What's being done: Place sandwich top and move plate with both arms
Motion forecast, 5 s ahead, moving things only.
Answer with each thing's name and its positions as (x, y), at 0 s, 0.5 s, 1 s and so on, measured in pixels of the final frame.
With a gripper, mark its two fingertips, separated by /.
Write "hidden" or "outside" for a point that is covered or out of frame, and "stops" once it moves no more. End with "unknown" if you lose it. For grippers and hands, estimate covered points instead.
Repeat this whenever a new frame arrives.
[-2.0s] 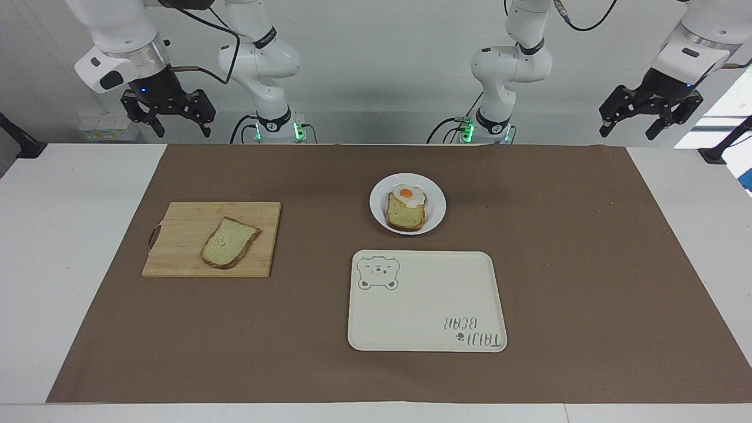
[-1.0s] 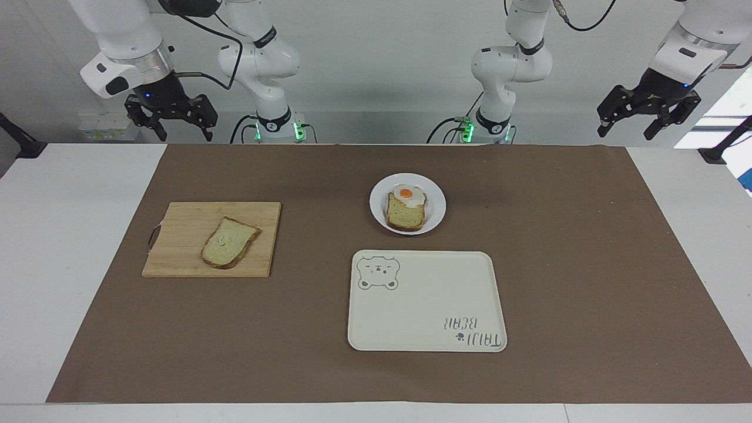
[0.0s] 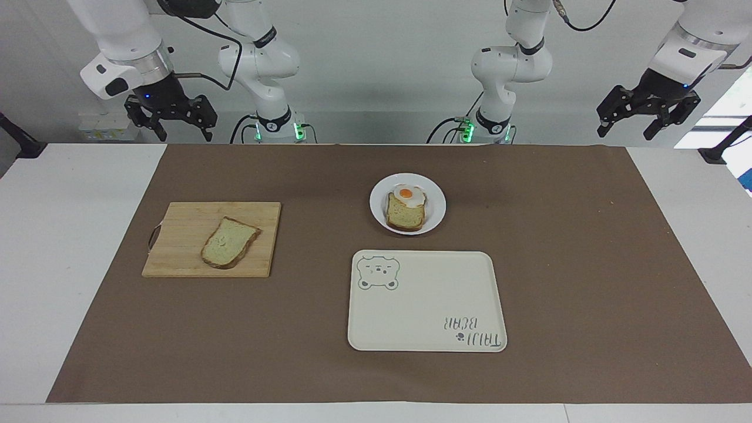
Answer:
robot's left gripper: (603, 134)/(647, 136) (603, 134)/(646, 136) (602, 134)/(645, 136) (601, 134)/(644, 136) (601, 134)/(644, 136) (601, 134)/(644, 136) (601, 134)/(644, 136) (600, 134)/(643, 136) (595, 132)/(638, 135) (575, 142)/(616, 146) (570, 140)/(610, 144)
robot's right gripper: (165, 138)/(208, 138) (165, 138)/(208, 138) (166, 137)/(208, 137) (166, 137)/(208, 137) (166, 137)/(208, 137) (165, 137)/(206, 137) (161, 161)/(202, 156) (156, 205)/(195, 192) (172, 246)/(207, 230) (185, 256)/(215, 240) (195, 253)/(221, 239)

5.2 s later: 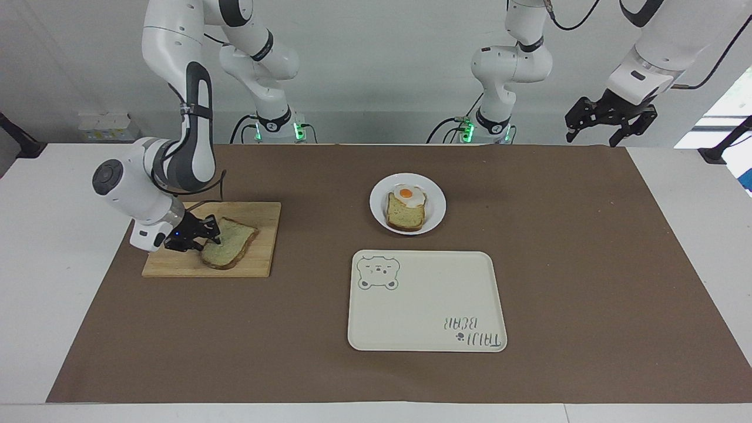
plain bread slice: (229, 243) (227, 242) (227, 243) (238, 232) (253, 218) (286, 213) (340, 206) (382, 201) (408, 204) stops
robot's right gripper: (202, 250)/(217, 242) (207, 247)/(212, 245) (207, 247)/(210, 246) (205, 240)/(208, 238) (233, 221)/(236, 219) (266, 219)/(269, 216) (320, 211)/(323, 209) (362, 208)/(365, 206) (393, 209)/(396, 207) (396, 214)/(399, 211) (387, 221)/(402, 208)

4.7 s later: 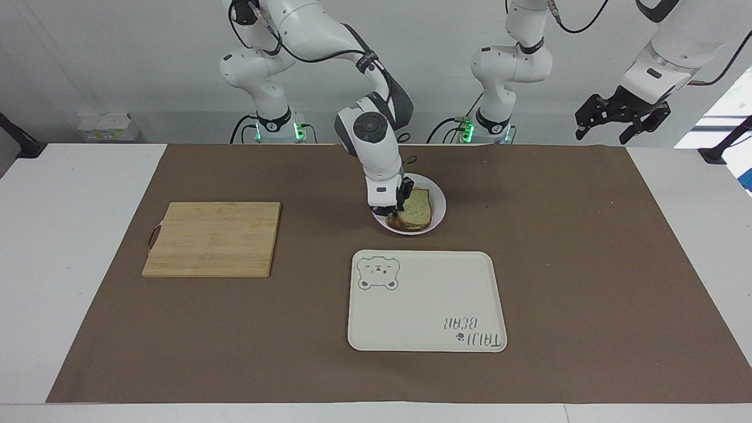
robot's left gripper: (581, 137)/(622, 140) (578, 137)/(618, 140) (562, 143)/(599, 150) (529, 160)/(554, 174) (496, 173)/(507, 190) (469, 187)/(475, 202) (451, 198)/(455, 210) (442, 203)/(446, 212) (439, 208)/(443, 216) (430, 208)/(430, 208) (440, 217)/(440, 218)
robot's right gripper: (394, 215)/(399, 211) (364, 223)/(390, 205) (314, 221)/(346, 204) (267, 222)/(303, 208) (233, 208)/(273, 204) (188, 179)/(227, 182) (179, 166)/(218, 170) (173, 148)/(214, 151) (175, 142)/(215, 145) (187, 145)/(228, 148) (185, 145)/(226, 147)

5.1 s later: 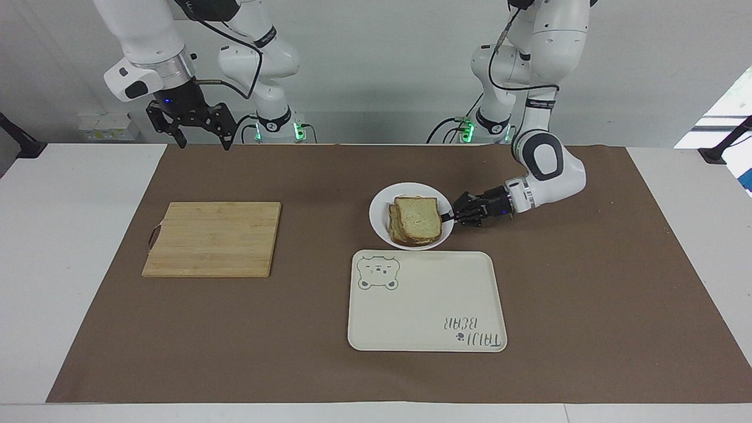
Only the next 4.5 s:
plain bread slice: (418, 219) (436, 265) (429, 293) (422, 294) (428, 298) stops
white round plate: (411, 216) (429, 261) (422, 289) stops
bread slice with fried egg: (411, 222) (428, 268) (421, 297) stops
robot's left gripper: (442, 221)/(443, 222) (466, 262)/(466, 262) (455, 286)/(456, 286) (450, 288)/(451, 288) (475, 287)/(492, 294) (541, 244)/(576, 256) (595, 185)/(638, 195) (606, 155)/(653, 164) (624, 150)/(670, 153) (597, 134)/(641, 138)
robot's right gripper: (185, 145)/(226, 147) (182, 144)/(223, 146) (180, 145)/(222, 145) (180, 145)/(222, 145) (180, 145)/(222, 145) (178, 145)/(220, 145) (173, 146)/(215, 148) (171, 146)/(213, 148) stops

